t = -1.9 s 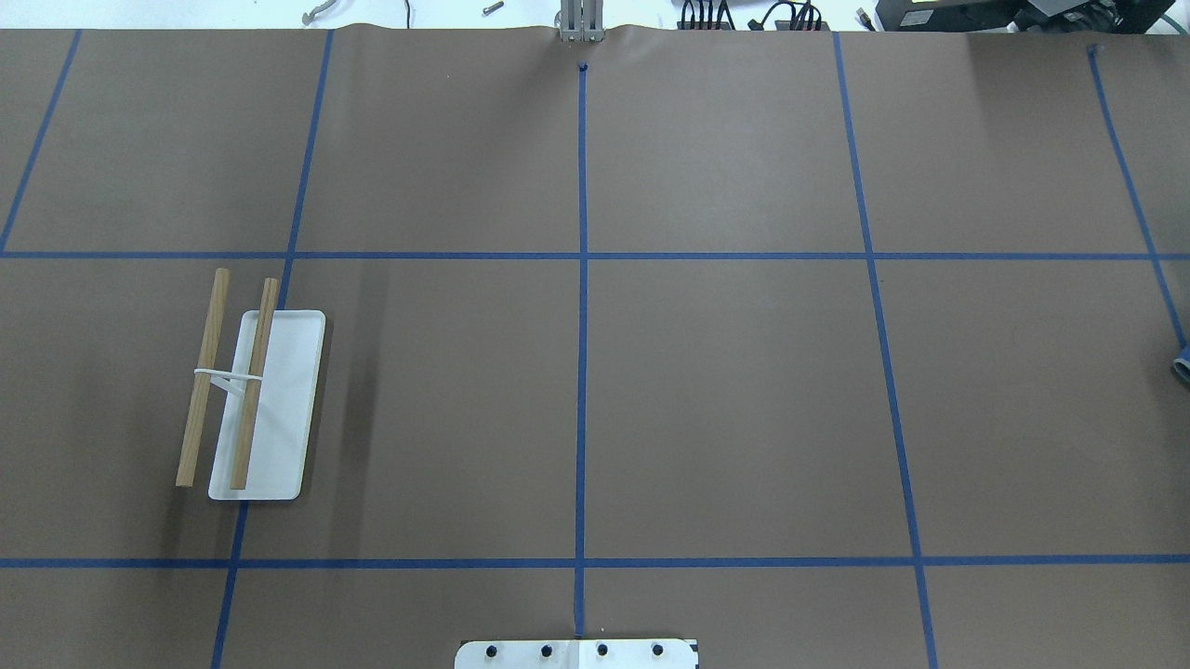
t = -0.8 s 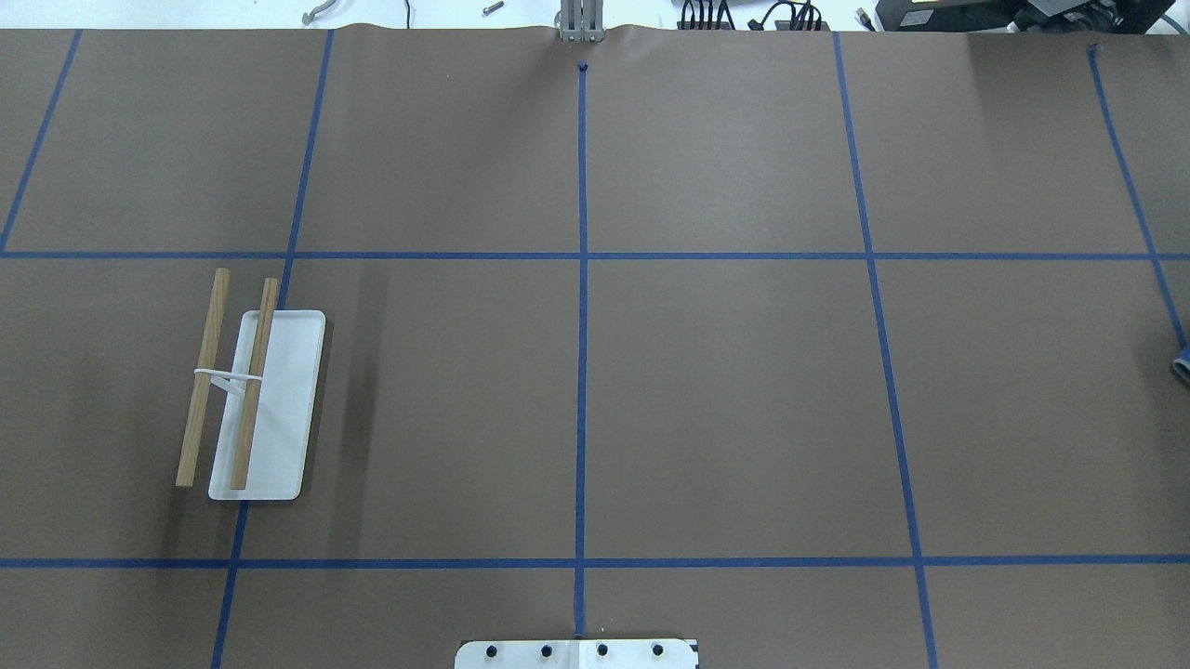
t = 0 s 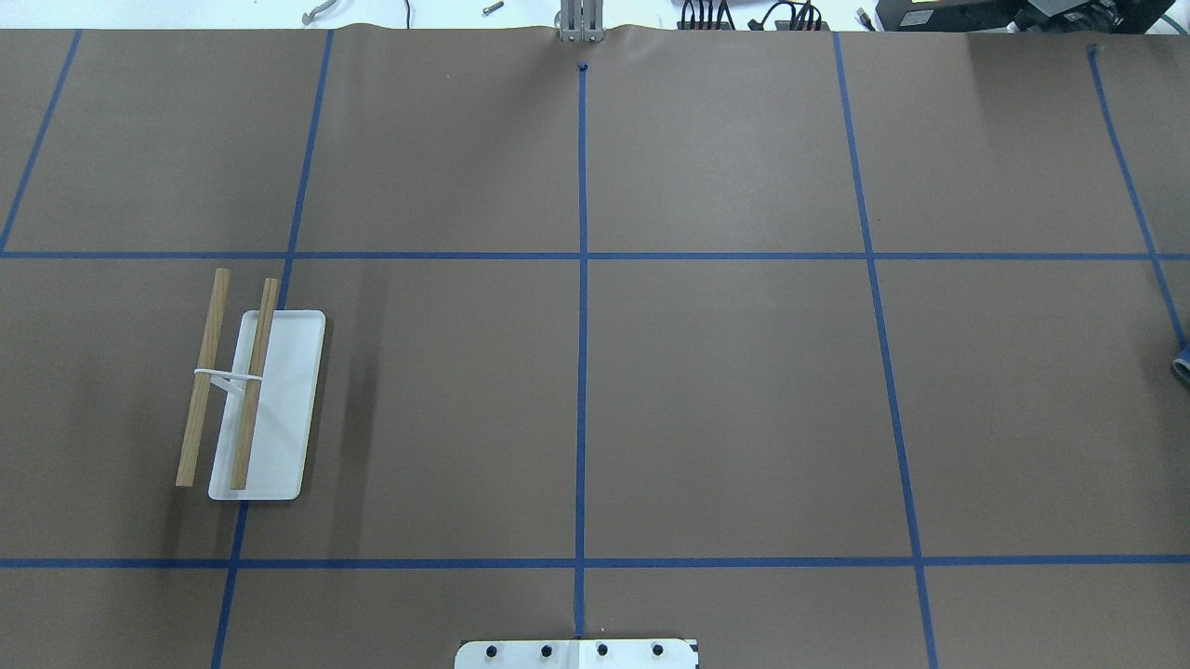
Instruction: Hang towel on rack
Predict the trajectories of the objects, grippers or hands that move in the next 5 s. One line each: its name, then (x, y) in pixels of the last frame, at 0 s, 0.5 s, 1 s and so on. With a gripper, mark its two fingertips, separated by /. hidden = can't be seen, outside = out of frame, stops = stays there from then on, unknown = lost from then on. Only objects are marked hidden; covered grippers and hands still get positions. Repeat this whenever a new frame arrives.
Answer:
blue and grey towel: (1184, 364) (1184, 364) (1184, 364) (1184, 364) (1184, 364) (1184, 364) (1184, 364) (1184, 364) (1184, 359) (1147, 307) (1054, 209)
robot's right gripper: outside (1165, 320)/outside (1170, 364)/outside (1167, 364)/outside (1160, 361)/outside (1169, 369)/outside (1172, 368)/outside (1185, 364)/(1188, 364) outside (1165, 270)/(1166, 270) (1107, 151)/(1108, 150)

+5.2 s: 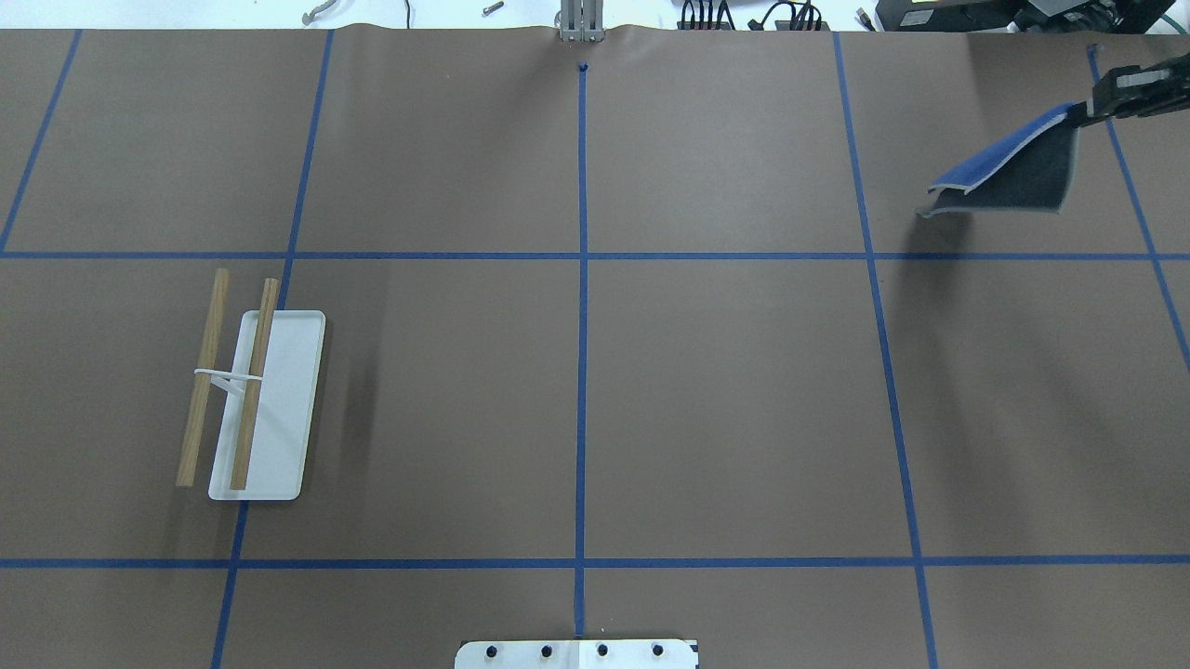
blue and grey towel: (1015, 169) (912, 157) (801, 164) (690, 173) (619, 184) (599, 198) (579, 212) (570, 223) (569, 223) (551, 216) (505, 209)
robot's left gripper: outside outside/(45, 12) (204, 77)/(254, 16) (394, 146)/(438, 73) (479, 199)/(521, 122) (519, 211)/(559, 131) (524, 207)/(563, 126) (525, 205)/(560, 130) (546, 176)/(550, 166) (542, 165)/(542, 163) (493, 159)/(494, 157)
robot's right gripper: (1070, 120)/(1071, 120) (912, 92)/(913, 92) (753, 105)/(754, 105) (662, 116)/(663, 116) (614, 106)/(616, 107) (578, 121)/(579, 121) (558, 139)/(559, 139) (546, 151)/(547, 152) (546, 152)/(548, 152) (549, 152)/(578, 163) (588, 148)/(674, 182)

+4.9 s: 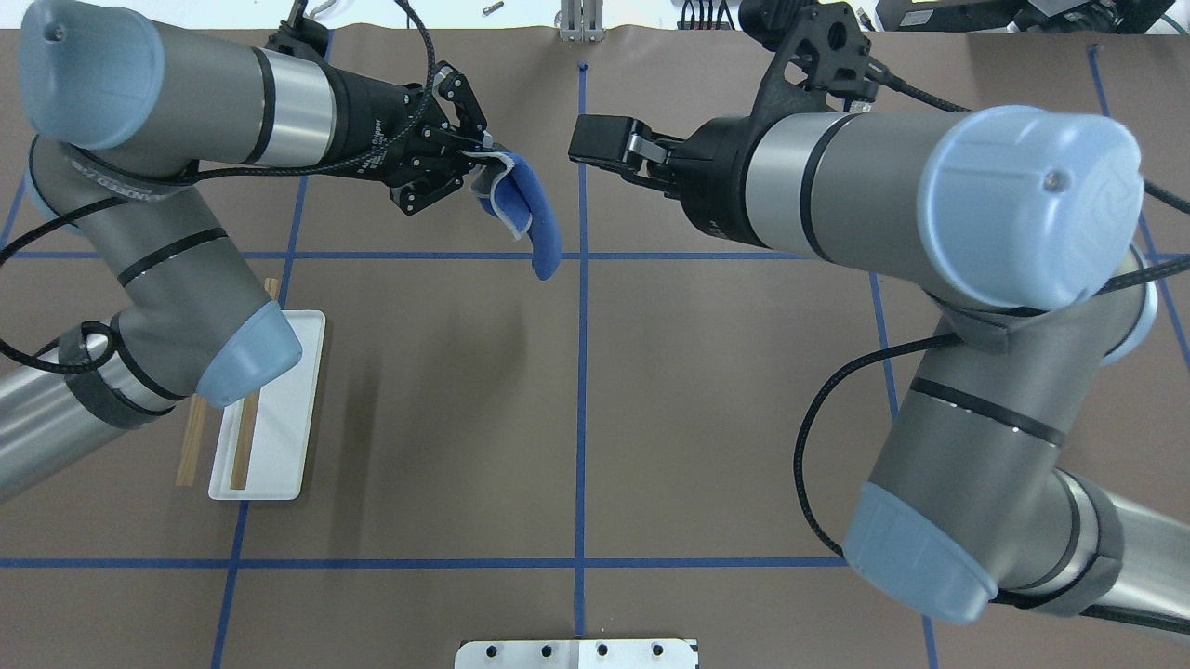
blue and grey towel: (519, 204) (426, 236) (333, 268) (274, 295) (249, 306) (234, 299) (250, 299) (262, 301) stops
robot's left gripper: (503, 158)/(504, 156) (397, 173)/(398, 171) (306, 238)/(307, 237) (237, 289)/(238, 289) (202, 305)/(204, 304) (173, 295)/(175, 295) (155, 289)/(176, 289) (54, 242)/(113, 246) outside outside outside
robot's right gripper: (575, 149)/(658, 182) (700, 155)/(788, 171) (822, 157)/(906, 154) (958, 154)/(1036, 137) (1033, 159)/(1110, 135) (1040, 159)/(1116, 135) (1045, 167)/(1121, 146) (1105, 157)/(1178, 136) outside outside outside

